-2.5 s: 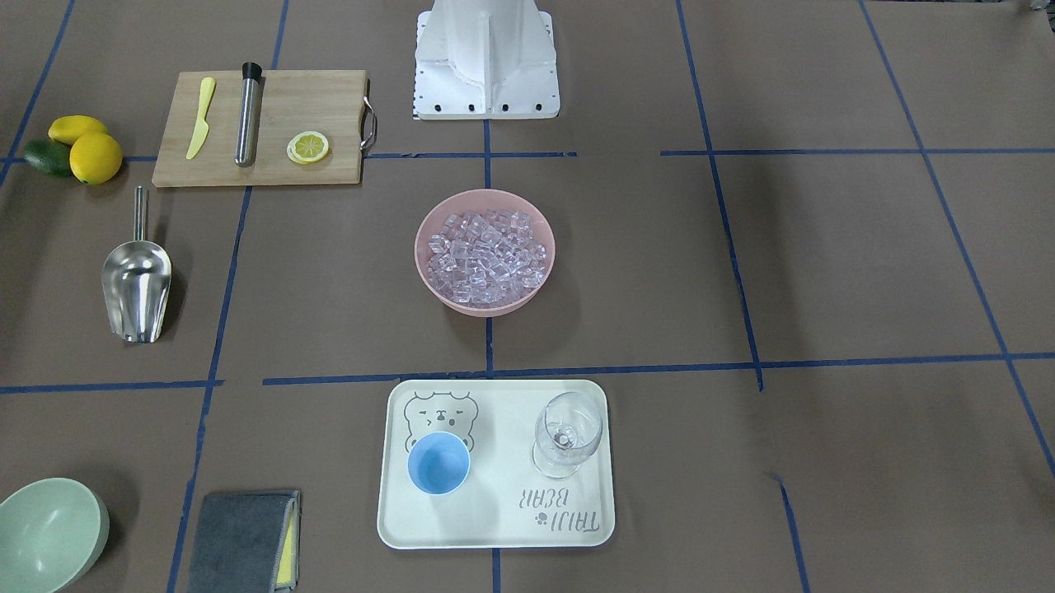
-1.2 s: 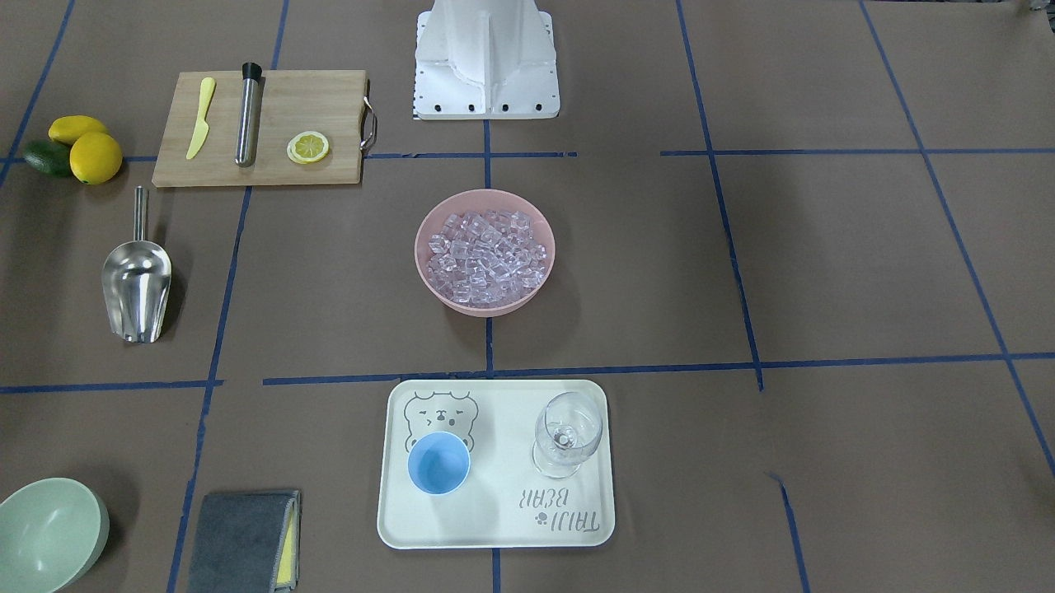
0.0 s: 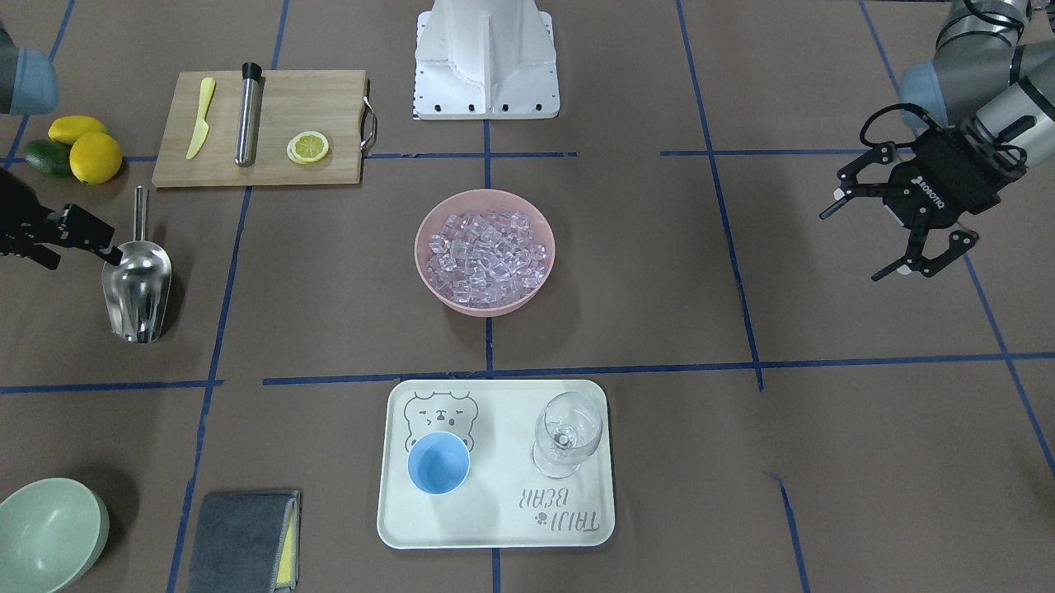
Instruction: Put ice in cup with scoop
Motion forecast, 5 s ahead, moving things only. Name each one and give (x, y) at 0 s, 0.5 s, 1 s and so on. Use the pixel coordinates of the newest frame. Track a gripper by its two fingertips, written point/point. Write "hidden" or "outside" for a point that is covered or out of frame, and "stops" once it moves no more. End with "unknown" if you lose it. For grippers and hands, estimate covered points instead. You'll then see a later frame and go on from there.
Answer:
metal ice scoop: (137, 280) (137, 280) (137, 280) (137, 280) (137, 278) (137, 277) (137, 275) (137, 279) (138, 284) (154, 282) (194, 271)
robot's left gripper: (872, 276)/(824, 219) (853, 275)/(809, 218) (852, 276)/(808, 219) (852, 281)/(809, 224) (853, 283)/(810, 226) (851, 282)/(809, 225) (819, 279)/(780, 220) (770, 267)/(739, 208) (760, 264)/(729, 204) (754, 263)/(723, 203) (736, 262)/(708, 202)
robot's right gripper: (120, 260)/(62, 264) (159, 229)/(102, 233) (180, 222)/(123, 225) (178, 221)/(124, 224) (164, 221)/(125, 223) (151, 224)/(137, 224) (158, 217)/(143, 220) (166, 219)/(150, 226) (159, 229)/(143, 237) (161, 243)/(143, 251) (170, 252)/(153, 260)

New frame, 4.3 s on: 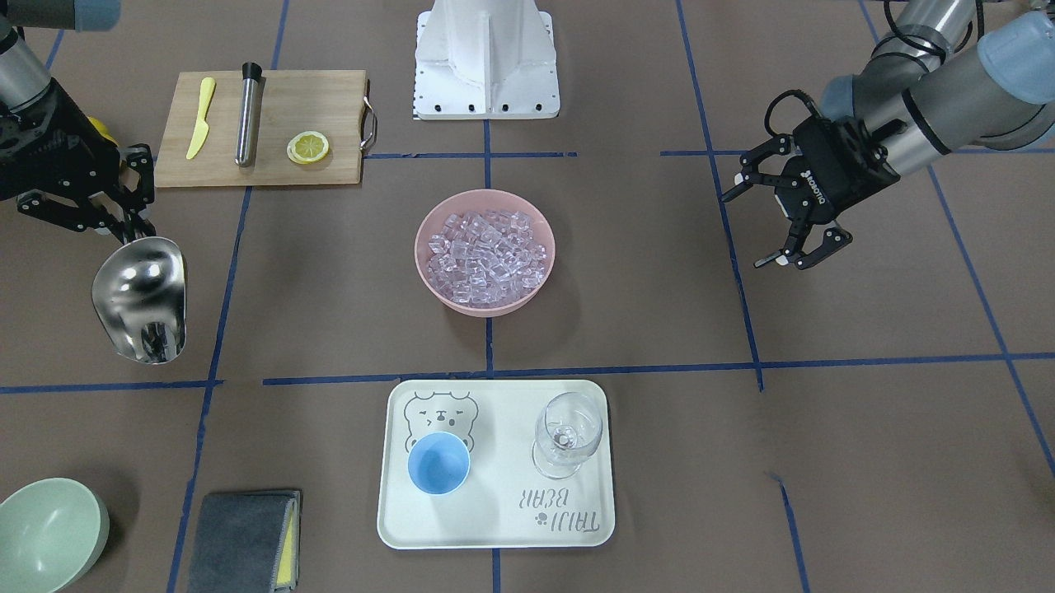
metal ice scoop: (139, 287) (178, 276) (218, 264) (262, 244) (306, 223) (331, 205) (343, 188) (351, 190) (359, 194) (368, 202) (378, 211)
robot's left gripper: (756, 263)/(725, 203) (749, 263)/(719, 203) (698, 266)/(671, 207) (641, 262)/(619, 206) (614, 262)/(594, 211) (592, 260)/(575, 211) (568, 254)/(552, 207) (559, 255)/(543, 209) (561, 262)/(544, 215) (564, 276)/(546, 229) (566, 279)/(549, 231)
robot's right gripper: (153, 237)/(136, 245) (170, 252)/(152, 260) (172, 240)/(157, 249) (210, 193)/(198, 203) (245, 187)/(236, 197) (257, 182)/(250, 193) (265, 164)/(261, 176) (278, 172)/(275, 184) (280, 175)/(278, 188) (283, 177)/(282, 189) (294, 181)/(292, 194)

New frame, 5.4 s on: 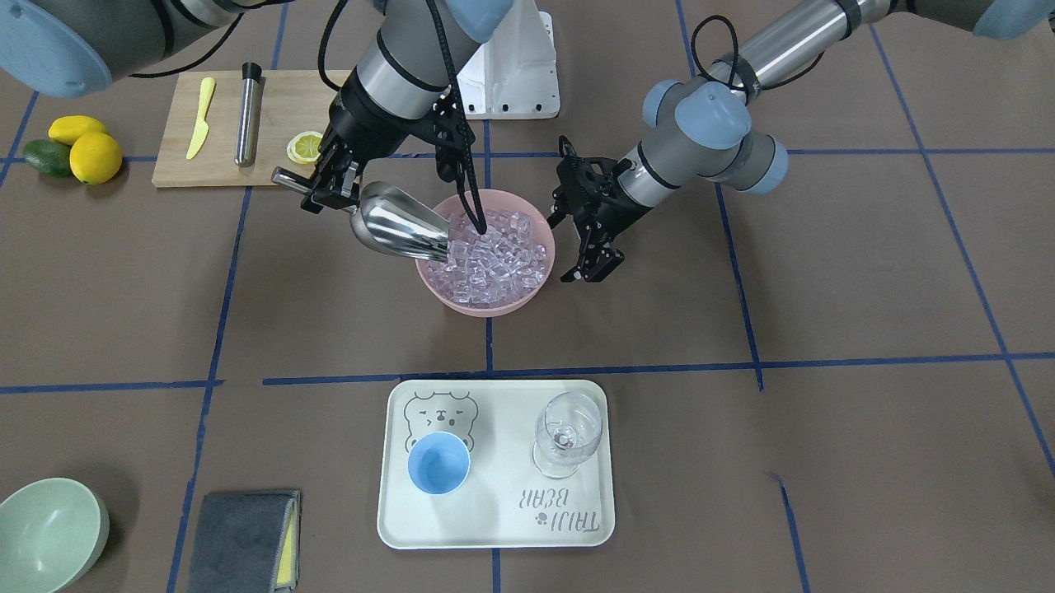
metal ice scoop: (386, 217) (393, 225) (400, 232) (408, 236) (418, 237) (427, 237) (434, 241) (439, 244) (441, 245) (443, 246) (441, 253)
robot's right gripper: (311, 196)/(310, 210) (313, 205)/(313, 218) (335, 211)/(335, 224) (342, 212)/(343, 226) (351, 210)/(352, 223) (359, 222)/(361, 235) (365, 235)/(366, 247) (370, 240)/(371, 252) (377, 244)/(379, 256) (378, 250)/(379, 261) (373, 258)/(372, 270)

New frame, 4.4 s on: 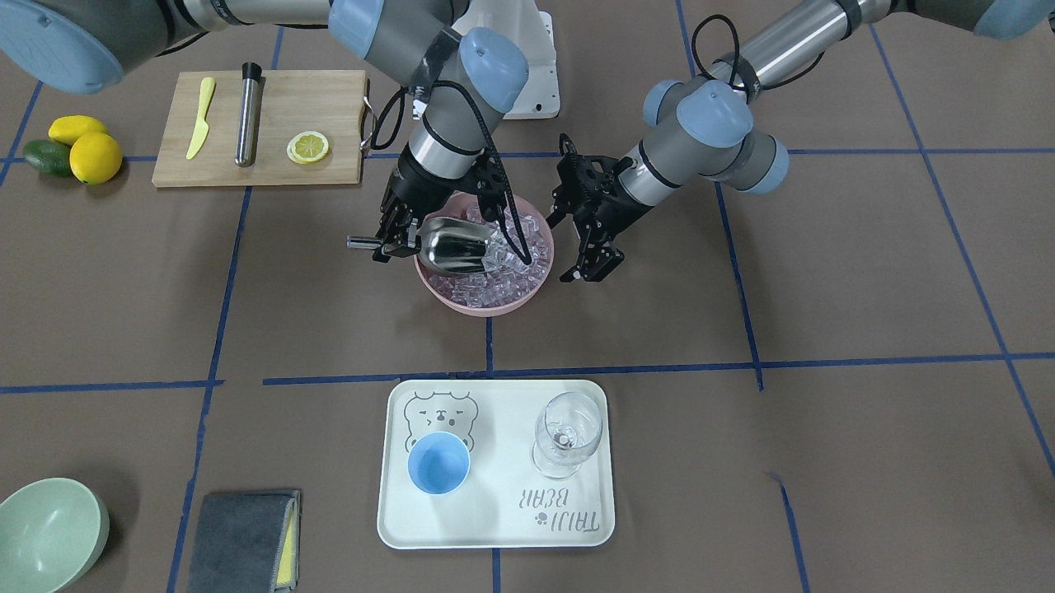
metal ice scoop: (443, 245) (441, 253) (447, 256) (458, 257) (441, 260) (424, 263) (392, 286) (356, 316) (331, 342) (346, 355) (357, 369)
robot's left gripper: (563, 278)/(546, 230) (565, 280)/(547, 231) (568, 283)/(550, 234) (571, 285)/(552, 236) (571, 285)/(553, 236) (608, 289)/(587, 238) (732, 322)/(693, 272) (868, 352)/(807, 303) (952, 364)/(877, 322) (1026, 337)/(945, 303) (1053, 330)/(970, 300)
robot's right gripper: (378, 249)/(379, 260) (373, 258)/(371, 269) (384, 262)/(382, 273) (395, 261)/(392, 272) (395, 256)/(392, 267) (367, 254)/(362, 266) (304, 266)/(293, 278) (285, 279)/(271, 290) (284, 295)/(270, 305) (304, 295)/(291, 305) (317, 321)/(303, 331)

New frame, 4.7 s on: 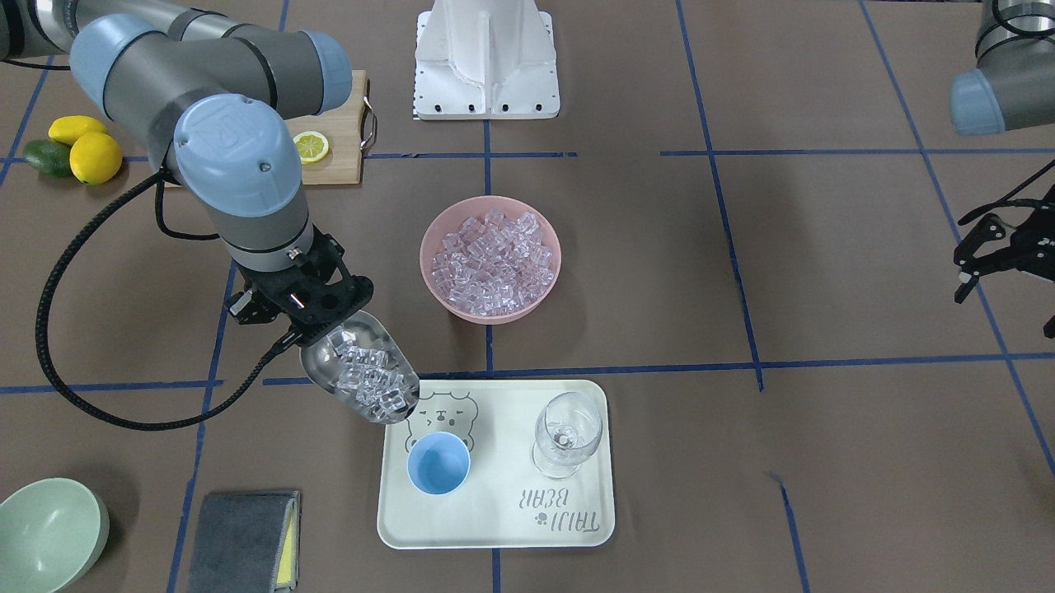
metal ice scoop: (353, 361) (361, 376) (369, 390) (374, 400) (366, 393) (357, 386) (352, 382) (350, 380) (348, 379) (319, 373) (270, 369)
robot's left gripper: (1043, 333)/(961, 301) (1053, 327)/(972, 297) outside/(973, 295) (1053, 324)/(973, 294) (1040, 320)/(962, 287) (1036, 318)/(959, 285) (1041, 317)/(963, 283) (1040, 311)/(964, 278) (1042, 310)/(965, 277) (1042, 312)/(965, 279) (1053, 308)/(978, 283)
robot's right gripper: (307, 302)/(293, 312) (323, 333)/(309, 343) (320, 324)/(305, 333) (331, 319)/(316, 329) (320, 306)/(305, 316) (304, 298)/(289, 308) (293, 302)/(278, 312) (289, 304)/(274, 314) (286, 301)/(272, 312) (276, 298)/(261, 309) (208, 294)/(190, 304)

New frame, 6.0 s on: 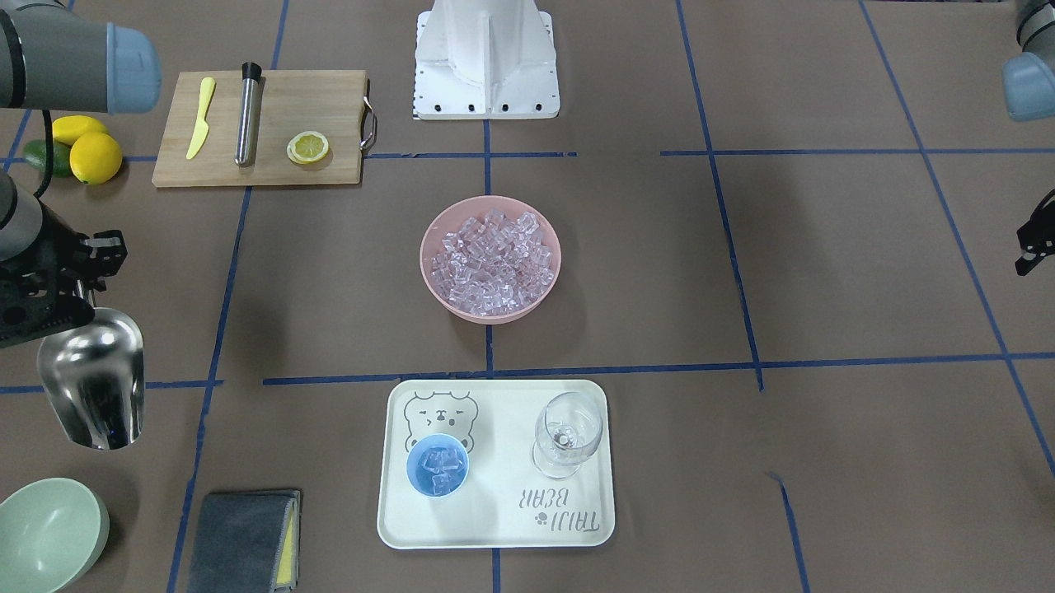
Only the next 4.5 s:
metal ice scoop: (91, 366) (103, 332) (114, 299) (125, 274) (131, 276) stops
robot's left gripper: outside/(1022, 271) outside/(1023, 269) outside/(1023, 269) outside/(1024, 271) outside/(1025, 272) outside/(1026, 273) outside/(1027, 273) outside/(1031, 269) outside/(1043, 259) outside
robot's right gripper: (101, 286)/(81, 292) (113, 227)/(95, 229) (128, 214)/(112, 215) (147, 212)/(132, 213) (152, 215)/(138, 216) (160, 220)/(128, 223) (165, 222)/(103, 228) (86, 240)/(15, 241) outside outside

